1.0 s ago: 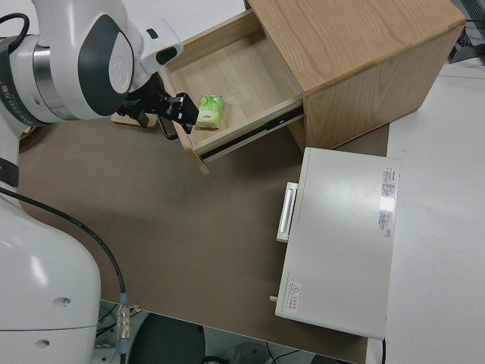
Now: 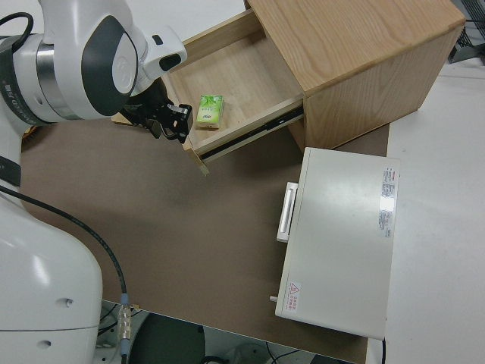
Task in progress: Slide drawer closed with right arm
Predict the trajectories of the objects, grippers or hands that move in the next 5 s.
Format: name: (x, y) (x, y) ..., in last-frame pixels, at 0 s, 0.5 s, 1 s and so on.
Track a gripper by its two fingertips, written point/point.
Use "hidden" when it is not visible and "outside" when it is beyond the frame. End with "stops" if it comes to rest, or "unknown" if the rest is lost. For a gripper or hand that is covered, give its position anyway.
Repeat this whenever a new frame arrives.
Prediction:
wooden drawer with black handle: (225, 90) (225, 90) (225, 90) (225, 90) (225, 90) (225, 90) (227, 90) (232, 87) (237, 85) (258, 75) (280, 65)
small green carton: (210, 111) (210, 111) (210, 111) (210, 111) (210, 111) (210, 111) (211, 111) (217, 108) (223, 106) (244, 95) hidden
black robot gripper: (157, 138)/(183, 143) (140, 143)/(151, 144) (129, 148)/(133, 146) (129, 151)/(133, 149) (129, 154)/(133, 153) (138, 153)/(142, 151) (151, 147)/(155, 145) (156, 138)/(160, 136) (162, 129)/(166, 127) (191, 124)/(194, 122) (219, 119)/(222, 116)

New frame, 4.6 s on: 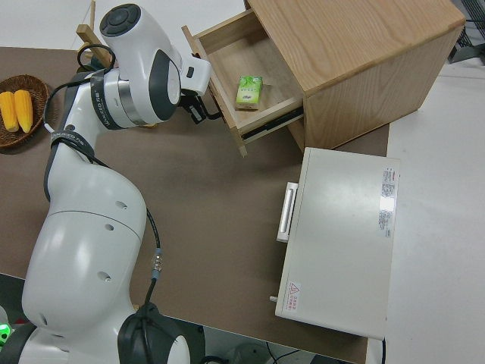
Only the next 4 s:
wooden drawer with black handle: (262, 73) (284, 63) (305, 53) (323, 45) stops
black robot gripper: (197, 124)/(201, 121) (224, 117)/(228, 115) (251, 111)/(255, 109) (269, 106)/(273, 104) (250, 104)/(254, 102) (213, 109)/(230, 112) (176, 114)/(206, 122) (158, 126)/(199, 133) (154, 136)/(200, 140)

